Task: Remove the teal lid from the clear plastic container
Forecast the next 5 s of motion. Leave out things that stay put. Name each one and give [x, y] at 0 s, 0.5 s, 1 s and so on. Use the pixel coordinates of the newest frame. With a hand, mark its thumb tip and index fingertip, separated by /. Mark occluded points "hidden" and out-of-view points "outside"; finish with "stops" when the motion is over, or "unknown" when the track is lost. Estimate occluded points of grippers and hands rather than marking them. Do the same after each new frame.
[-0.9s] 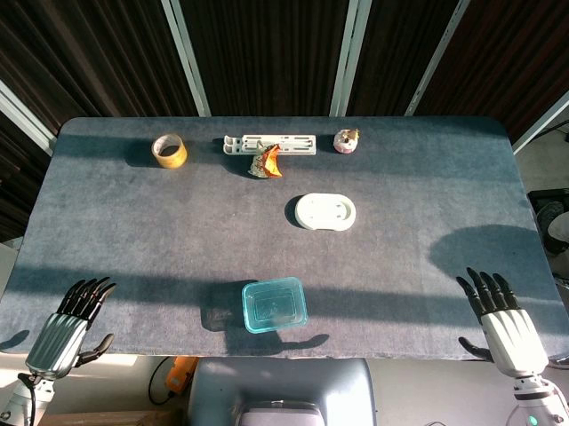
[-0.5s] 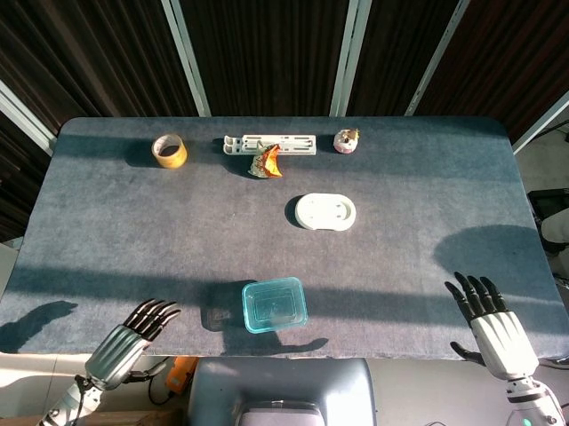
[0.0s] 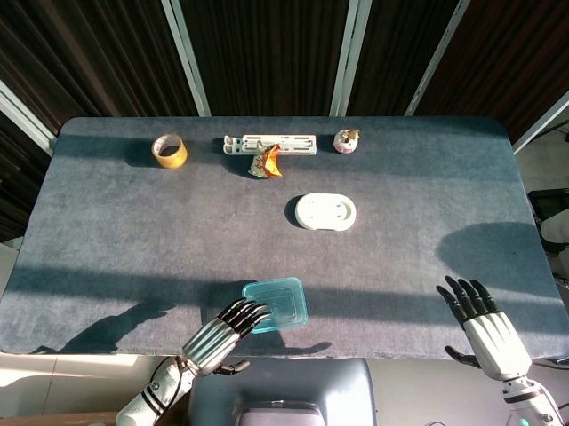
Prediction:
teal plastic lid: [275, 304] [275, 304] [276, 298] [284, 297] [294, 304] [298, 309] stops
clear plastic container: [275, 305] [275, 305] [276, 299] [284, 299] [294, 305] [298, 310] stops
left robot hand: [248, 362]/[271, 314] [264, 338]/[285, 289] [265, 327]/[284, 278] [269, 325]/[289, 274] [281, 330]/[300, 282] [284, 334]/[304, 285] [283, 334]/[301, 289] [283, 334]/[301, 290] [285, 335]/[305, 288] stops
right robot hand: [445, 348]/[437, 287] [446, 348]/[437, 287] [443, 350]/[432, 289] [419, 347]/[399, 290] [349, 341]/[332, 319] [323, 344]/[308, 330] [320, 340]/[306, 327] [320, 338]/[307, 324] [322, 338]/[309, 323] stops

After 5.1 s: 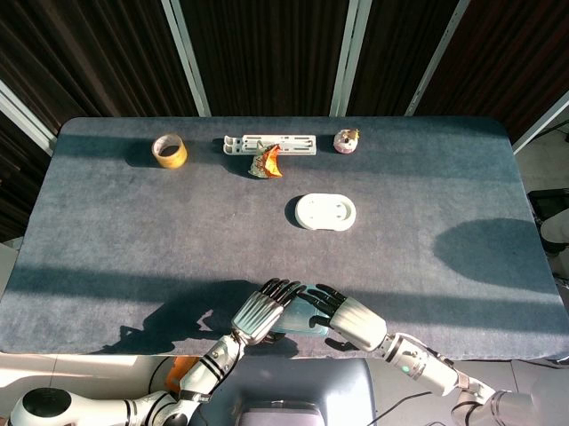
teal plastic lid: [299, 309] [299, 308] [299, 309] [300, 308] [300, 307] [301, 310] [309, 302] [312, 288] [344, 256] [370, 252] [376, 255]
clear plastic container: [299, 311] [299, 310] [299, 311] [299, 311] [299, 313] [302, 317] [308, 311] [311, 315] stops
left robot hand: [284, 335]/[306, 287] [284, 335]/[304, 287] [284, 335]/[302, 288] [284, 335]/[302, 288] [284, 337]/[306, 291] [286, 342]/[309, 295] [291, 326]/[311, 283] [275, 305]/[294, 262] [237, 279]/[248, 233] [197, 282]/[204, 235] [180, 286]/[186, 240]
right robot hand: [325, 340]/[311, 327] [320, 340]/[308, 326] [320, 338]/[309, 324] [319, 335]/[309, 321] [323, 328]/[310, 311] [320, 324]/[314, 316] [322, 318]/[315, 309] [325, 296]/[320, 287] [352, 257]/[348, 250] [374, 251]/[370, 243] [376, 256]/[370, 246]

